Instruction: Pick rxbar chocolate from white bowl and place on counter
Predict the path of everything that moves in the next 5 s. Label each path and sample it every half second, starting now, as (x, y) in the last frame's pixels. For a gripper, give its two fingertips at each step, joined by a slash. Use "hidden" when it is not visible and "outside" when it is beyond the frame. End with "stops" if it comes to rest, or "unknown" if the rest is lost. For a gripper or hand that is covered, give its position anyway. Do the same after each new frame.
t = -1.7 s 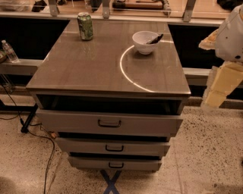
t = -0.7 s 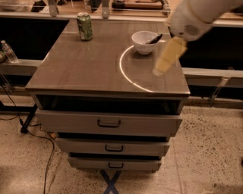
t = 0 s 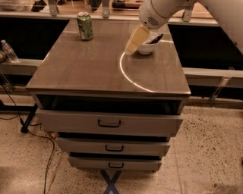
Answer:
white bowl: (146, 42) (146, 42) (146, 42) (146, 42) (146, 42) (146, 42) (146, 42) (146, 42) (146, 42) (147, 42) (152, 39)
robot gripper with yellow fingers: (128, 53)/(136, 30) (125, 53)/(134, 31) (123, 53)/(133, 32) (129, 52)/(138, 34) (135, 51)/(144, 35) (142, 51)/(150, 36) (145, 54)/(153, 38) (146, 57)/(153, 39) (143, 54)/(151, 40) (143, 49)/(149, 40) (147, 45)/(150, 41)

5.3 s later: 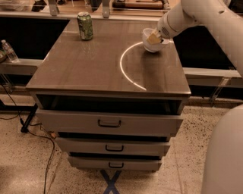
black rxbar chocolate bar: (157, 41) (149, 39) (141, 40) (133, 41) (127, 41) (122, 38) (114, 40) (116, 41) (122, 41) (137, 29) (144, 22)
white bowl: (155, 40) (147, 42) (139, 45) (130, 47) (124, 47) (119, 45) (109, 58) (110, 57) (110, 57) (116, 54) (116, 54)
robot gripper with yellow fingers: (148, 41)/(150, 38) (142, 37)/(143, 34) (135, 36)/(135, 33) (128, 35)/(128, 32) (123, 34)/(123, 31) (118, 31)/(118, 28) (114, 29)/(114, 26) (115, 30)/(115, 27) (122, 29)/(122, 26) (138, 18)/(138, 15) (144, 13)/(144, 10)

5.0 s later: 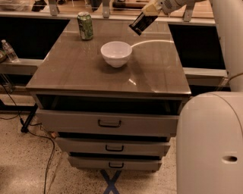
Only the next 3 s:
black rxbar chocolate bar: (144, 22) (143, 29) (142, 39) (142, 47) (142, 56) (141, 61) (141, 61)
robot gripper with yellow fingers: (144, 13)/(144, 10) (143, 20)/(143, 17) (142, 30)/(142, 27) (142, 38)/(145, 32) (141, 47)/(147, 36) (146, 48)/(154, 36) (164, 34)/(171, 25)

